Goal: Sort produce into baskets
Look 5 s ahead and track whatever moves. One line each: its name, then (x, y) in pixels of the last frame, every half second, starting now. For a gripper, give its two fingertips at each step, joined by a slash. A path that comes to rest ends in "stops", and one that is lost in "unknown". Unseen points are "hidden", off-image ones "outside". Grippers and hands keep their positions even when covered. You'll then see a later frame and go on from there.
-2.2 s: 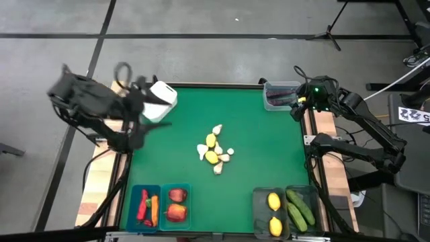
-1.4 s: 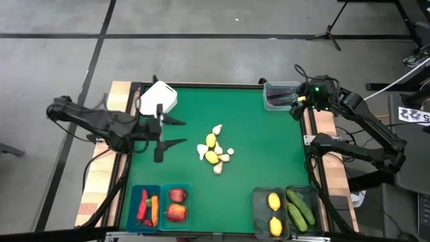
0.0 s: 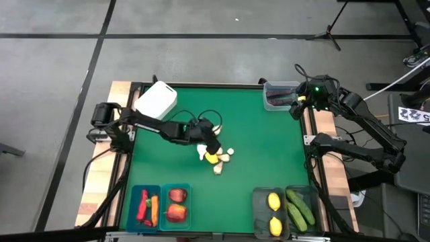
yellow lemon: hidden hidden hidden hidden hidden (251, 176) (261, 189) (266, 197) (263, 198) stops
robot's left gripper: (210, 130)/(217, 137) (210, 138)/(217, 144) (207, 138)/(212, 143) (211, 138)/(215, 143) (233, 141)/(236, 147) (255, 171)/(254, 179) (271, 193)/(268, 201) (272, 195)/(268, 207) (265, 184)/(260, 199) (210, 145)/(208, 160) (218, 157)/(216, 170)
robot's right gripper: (288, 102)/(296, 94) (288, 102)/(296, 94) (288, 102)/(296, 94) (288, 103)/(296, 94) (288, 104)/(297, 95) (288, 104)/(296, 95) (289, 106)/(297, 98) (289, 107)/(297, 99) (288, 111)/(296, 103) (288, 110)/(296, 102) (286, 108)/(294, 99)

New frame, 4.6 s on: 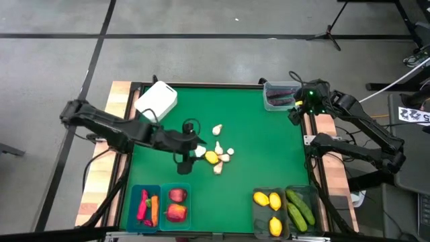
yellow lemon: (212, 157) (212, 157) (211, 157) (211, 157) (223, 161) (250, 179) (265, 201) (264, 210) (262, 214) stops
large white garlic bulb: (200, 151) hidden hidden hidden (181, 159) (181, 159) (181, 159) (181, 159) hidden hidden (181, 159)
robot's left gripper: (207, 144)/(206, 158) (219, 158)/(217, 170) (214, 154)/(213, 165) (212, 155)/(211, 164) (226, 154)/(226, 163) (258, 175)/(256, 186) (276, 206)/(271, 216) (276, 212)/(270, 223) (277, 203)/(271, 217) (232, 157)/(228, 172) (188, 148)/(189, 161)

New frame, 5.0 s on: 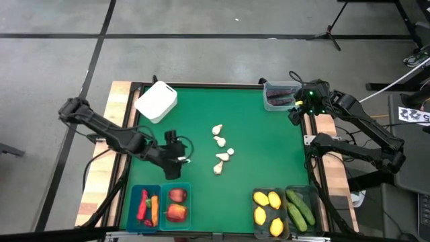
large white garlic bulb: (181, 159) (181, 159) (180, 157) (182, 155) (183, 132) hidden hidden hidden hidden hidden hidden
robot's left gripper: (188, 148)/(189, 161) (185, 150)/(187, 161) (181, 151)/(184, 162) (183, 153)/(185, 161) (189, 133)/(194, 140) (166, 98)/(175, 102) (151, 100)/(160, 102) (152, 103)/(161, 106) (154, 104)/(162, 107) stops

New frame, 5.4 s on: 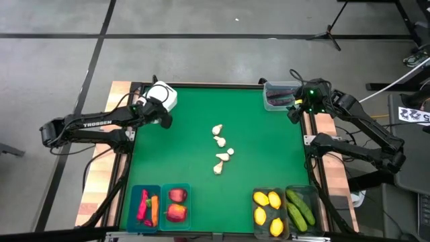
cream garlic bulb: (220, 141) (220, 141) (220, 141) (220, 141) (220, 141) (220, 141) (220, 141) (220, 141) hidden (222, 142) (228, 143)
small round white garlic: (230, 151) (230, 151) (230, 151) (230, 151) (230, 151) (230, 151) (230, 151) (230, 151) (230, 151) (230, 151) (238, 162)
robot's left gripper: (158, 109)/(165, 113) (157, 108)/(169, 115) (156, 109)/(169, 115) (154, 106)/(167, 111) (146, 101)/(161, 104) (185, 96)/(194, 104) (202, 112)/(213, 121) (215, 118)/(227, 126) (211, 123)/(223, 131) (210, 127)/(222, 134) (212, 128)/(220, 133)

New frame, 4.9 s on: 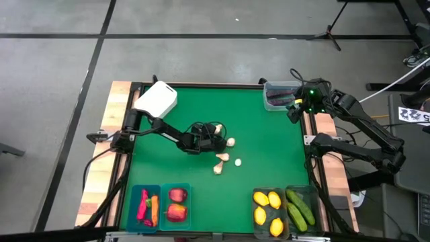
cream garlic bulb: (217, 130) (218, 130) hidden hidden hidden hidden hidden hidden (158, 110) stops
robot's left gripper: (211, 128)/(220, 133) (215, 130)/(220, 133) (204, 115)/(209, 119) (157, 100)/(164, 101) (155, 110)/(161, 110) (152, 111)/(158, 111) (153, 110)/(163, 112) (187, 108)/(196, 115) (221, 129)/(225, 142) (232, 132)/(235, 144) (233, 131)/(237, 142)

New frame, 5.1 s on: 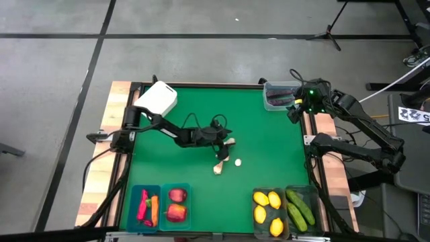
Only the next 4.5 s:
robot's left gripper: (232, 132)/(236, 143) (231, 136)/(234, 146) (231, 137)/(233, 143) (234, 134)/(236, 139) (227, 115)/(229, 120) (190, 94)/(195, 98) (173, 97)/(178, 100) (158, 100)/(163, 100) (154, 99)/(159, 100) (150, 98)/(161, 101)

